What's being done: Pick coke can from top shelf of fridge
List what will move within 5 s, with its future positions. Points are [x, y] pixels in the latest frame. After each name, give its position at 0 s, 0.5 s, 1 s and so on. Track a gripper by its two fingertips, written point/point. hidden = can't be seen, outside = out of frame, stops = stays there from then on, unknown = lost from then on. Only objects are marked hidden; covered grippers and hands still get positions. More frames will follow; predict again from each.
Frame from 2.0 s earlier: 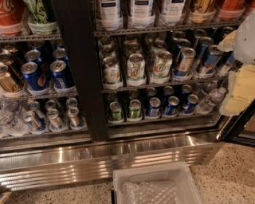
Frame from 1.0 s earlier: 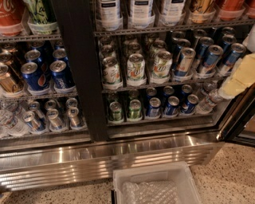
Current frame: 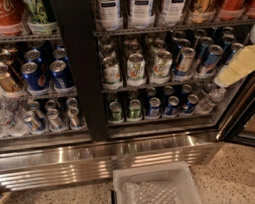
yellow-fingered gripper: [219, 86]/[215, 80] [218, 71]/[215, 65] [218, 56]/[214, 50] [217, 46]/[214, 39] [214, 35]/[212, 28] [211, 24]/[210, 16] [212, 20]/[211, 13] [218, 8]/[220, 2] [217, 7]/[222, 1] [215, 6]/[223, 1] [218, 6]/[226, 1]

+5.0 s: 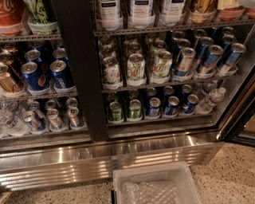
yellow-fingered gripper: [218, 6]/[226, 1] [211, 5]/[231, 1] [208, 5]/[233, 1] [213, 4]/[235, 1] [218, 1]/[237, 0] [218, 1]/[237, 0] [214, 2]/[237, 0] [214, 2]/[237, 0] outside outside outside

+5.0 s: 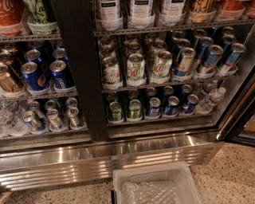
red coke can: [231, 5] [231, 4] [231, 4] [231, 3] [231, 3] [232, 2] [238, 1] [243, 2] [247, 3] [250, 8] [252, 15]

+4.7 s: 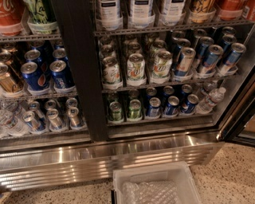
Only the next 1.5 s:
red coke can: [251, 10] [252, 18] [253, 26] [253, 32]

